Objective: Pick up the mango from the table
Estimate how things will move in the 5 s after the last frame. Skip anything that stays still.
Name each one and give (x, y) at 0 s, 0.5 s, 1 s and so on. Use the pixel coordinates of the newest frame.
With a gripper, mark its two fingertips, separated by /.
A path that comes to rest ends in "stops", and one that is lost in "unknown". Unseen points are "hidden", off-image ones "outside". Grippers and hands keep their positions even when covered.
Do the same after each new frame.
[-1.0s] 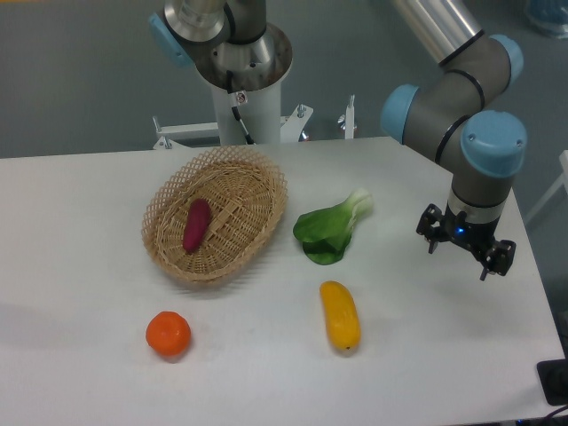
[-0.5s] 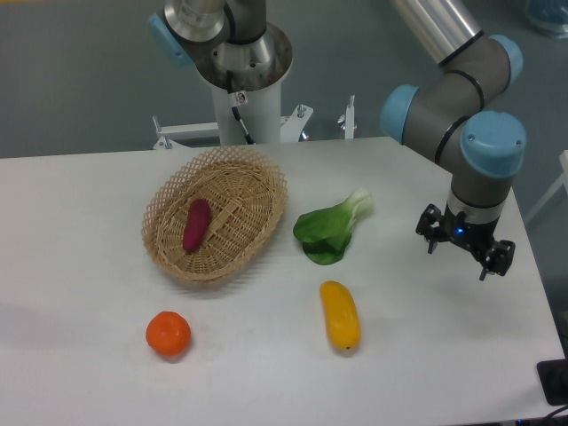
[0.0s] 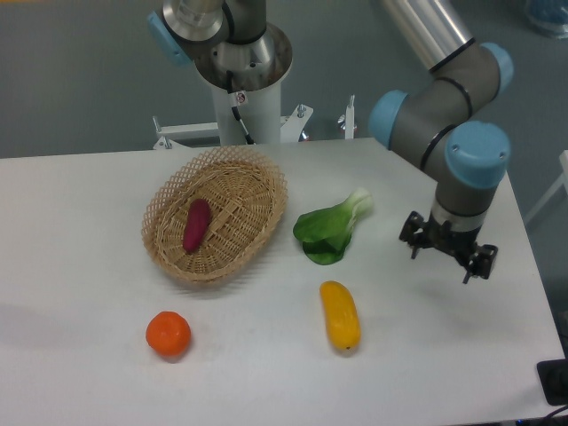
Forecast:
yellow mango: (340, 315) (340, 315) (340, 315) (340, 315) (340, 315) (339, 317) (348, 314) (370, 300) (406, 272) (427, 256) (432, 253)
gripper: (467, 276)/(420, 254) (424, 296)/(375, 280) (386, 312)/(337, 302) (363, 322)/(315, 314) (363, 325)/(316, 317) (355, 325)/(323, 320) (354, 326)/(327, 322) (382, 312)/(354, 309) (425, 279)/(397, 273) (441, 264)/(412, 254) (445, 265)/(416, 252)

